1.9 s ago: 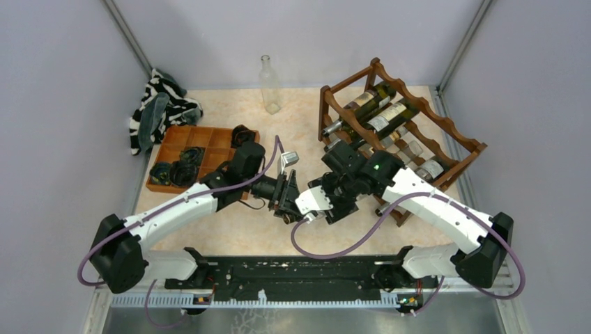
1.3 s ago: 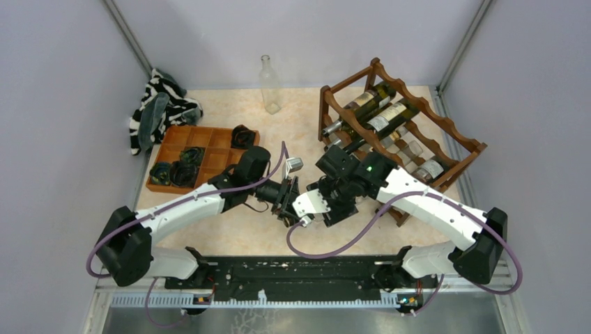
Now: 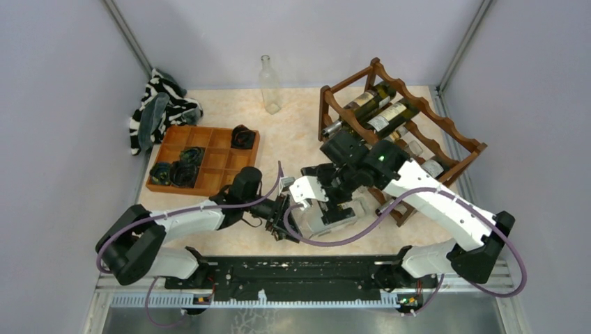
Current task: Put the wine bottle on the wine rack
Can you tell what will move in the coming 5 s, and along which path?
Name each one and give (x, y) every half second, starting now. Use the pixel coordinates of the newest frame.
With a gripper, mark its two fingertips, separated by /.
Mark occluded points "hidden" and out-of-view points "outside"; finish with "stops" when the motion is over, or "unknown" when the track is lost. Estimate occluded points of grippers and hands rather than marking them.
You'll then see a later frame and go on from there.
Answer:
clear bottle with gold label: (328, 218) (331, 206) (335, 194) (343, 189) (350, 188) (355, 184) (361, 180) (362, 177) (361, 176) (360, 174) (366, 166)
robot's left gripper: (300, 239)/(301, 237) (300, 234)/(300, 233) (309, 223)/(309, 222) (315, 219)/(315, 218) (322, 215)/(322, 214) (329, 209)/(329, 208) (335, 202)/(335, 201) (339, 197)/(339, 196) (332, 199)/(333, 199) (333, 196)/(334, 196) (342, 185)/(343, 184)
robot's right gripper: (329, 217)/(316, 187) (345, 173)/(346, 137) (368, 139)/(387, 113) (379, 153)/(398, 134) (385, 157)/(396, 147) (386, 158)/(390, 155) stops

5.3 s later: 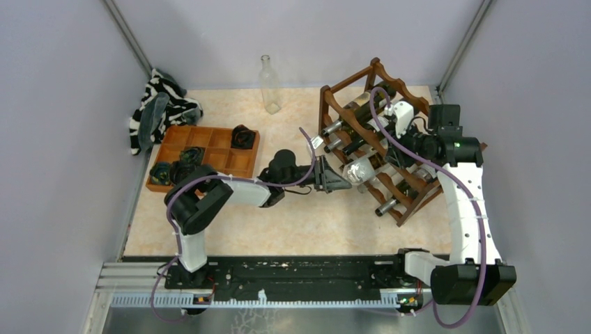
clear bottle with gold label: (371, 164) (379, 160) (382, 158) (384, 157) (387, 155) (389, 153) (393, 150) (396, 147) (399, 145) stops
robot's left gripper: (349, 185)/(351, 185) (354, 178)/(357, 178) (356, 172)/(360, 173) (357, 171)/(360, 172) (358, 171)/(362, 172) (360, 171)/(364, 172) (365, 167)/(369, 168) (368, 164)/(373, 166) (371, 162)/(377, 163) (374, 160)/(380, 162) (377, 159)/(383, 160)
robot's right gripper: (384, 157)/(388, 155) (381, 158)/(384, 155) (378, 158)/(383, 154) (362, 149)/(378, 130) (408, 130)/(430, 122) (423, 144)/(424, 143) (420, 156)/(422, 156) (423, 150)/(424, 149) (426, 134)/(428, 134) (417, 136)/(421, 135) (413, 146)/(417, 145)

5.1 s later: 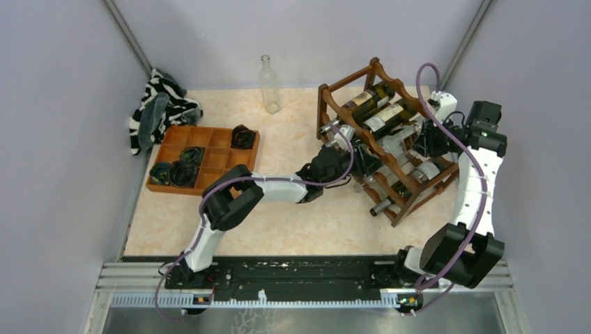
robot's left gripper: (378, 159)/(383, 160) (379, 158)/(388, 161) (377, 156)/(388, 160) (373, 155)/(385, 159) (362, 157)/(375, 162) (339, 159)/(356, 168) (293, 144)/(314, 154) (253, 112)/(274, 114) (249, 83)/(270, 85) (253, 71)/(273, 75) (259, 61)/(273, 64)
robot's right gripper: (412, 147)/(417, 145) (412, 145)/(416, 144) (412, 145)/(416, 144) (412, 145)/(416, 144) (409, 148)/(416, 145) (405, 141)/(415, 136) (382, 138)/(395, 126) (363, 133)/(374, 115) (359, 135)/(368, 115) stops

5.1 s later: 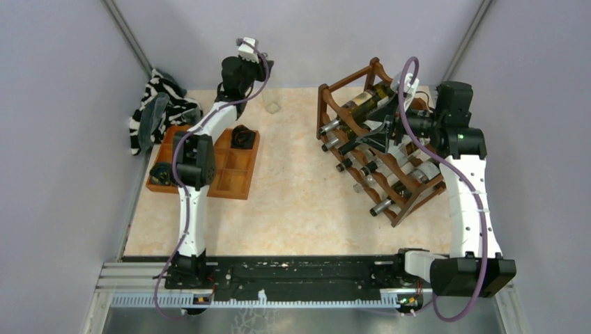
plain clear glass bottle: (269, 87) (271, 99) (275, 150) (281, 183) (292, 185) (300, 185) (304, 181) (307, 183) (314, 187) (322, 191) (328, 198)
robot's left gripper: (264, 60)/(271, 61) (264, 64)/(271, 66) (262, 108)/(266, 109) (270, 150)/(271, 153) (279, 148)/(280, 151) (287, 148)/(289, 150) (287, 143)/(290, 145) (288, 143)/(290, 145) (265, 147)/(276, 159) (275, 165)/(285, 176) (294, 201)/(301, 203)
robot's right gripper: (357, 137)/(366, 118) (356, 141)/(365, 122) (345, 157)/(351, 130) (317, 190)/(317, 163) (308, 198)/(307, 177) (302, 206)/(301, 188) (300, 207)/(298, 191) (301, 206)/(300, 195) (318, 210)/(316, 195) (339, 209)/(334, 191) (349, 204)/(342, 186)

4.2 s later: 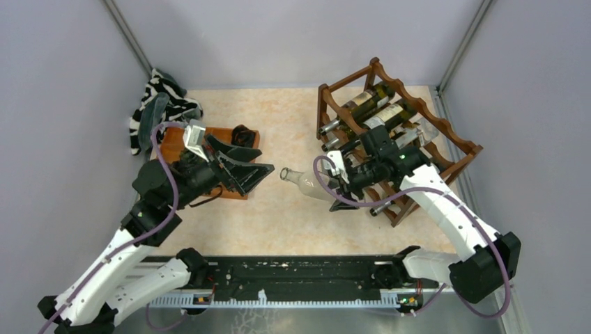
plain clear glass bottle: (319, 187) (324, 194) (330, 201) (328, 204) (328, 205) stops
robot's left gripper: (261, 151)/(273, 164) (285, 181)/(295, 188) (300, 203)/(306, 203) (308, 215)/(313, 214) (310, 217)/(314, 216) (310, 221)/(313, 220) (305, 219)/(307, 218) (299, 217)/(302, 215) (300, 219)/(302, 217) (301, 220)/(303, 218) (301, 223)/(302, 222)
robot's right gripper: (329, 208)/(326, 191) (344, 210)/(337, 192) (350, 203)/(342, 185) (344, 198)/(337, 181) (346, 201)/(338, 184) (346, 205)/(338, 188) stops

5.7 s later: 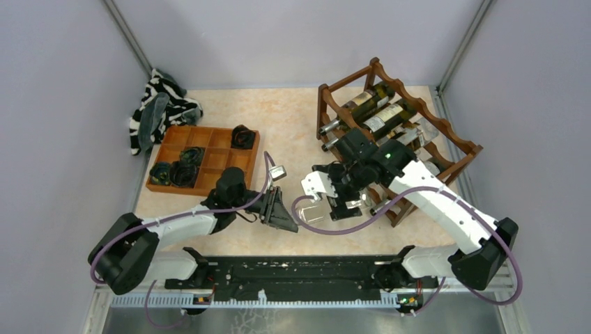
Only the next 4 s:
clear bottle with gold label: (404, 144) (404, 144) (404, 144) (404, 144) (404, 144) (404, 144) (403, 144) (390, 147) (390, 147)
plain clear glass bottle: (326, 210) (332, 213) (338, 207) (343, 204) (349, 203) (351, 201) (351, 196) (354, 194) (362, 188)
wooden wine rack: (394, 141) (394, 141) (394, 141) (394, 141) (394, 141) (394, 141) (393, 141) (382, 142) (382, 142)
robot's left gripper: (298, 230)/(297, 229) (299, 230)/(298, 229) (308, 228)/(308, 227) (314, 225)/(314, 225) (320, 225)/(320, 225) (322, 223)/(322, 222) (323, 219)/(323, 219) (324, 219)/(324, 218) (330, 212)/(331, 212)
robot's right gripper: (336, 217)/(324, 187) (340, 201)/(330, 168) (350, 159)/(362, 131) (371, 153)/(389, 137) (369, 146)/(381, 137) (363, 142)/(368, 138) (364, 140)/(367, 138) (349, 138)/(352, 135) (348, 137)/(351, 135)

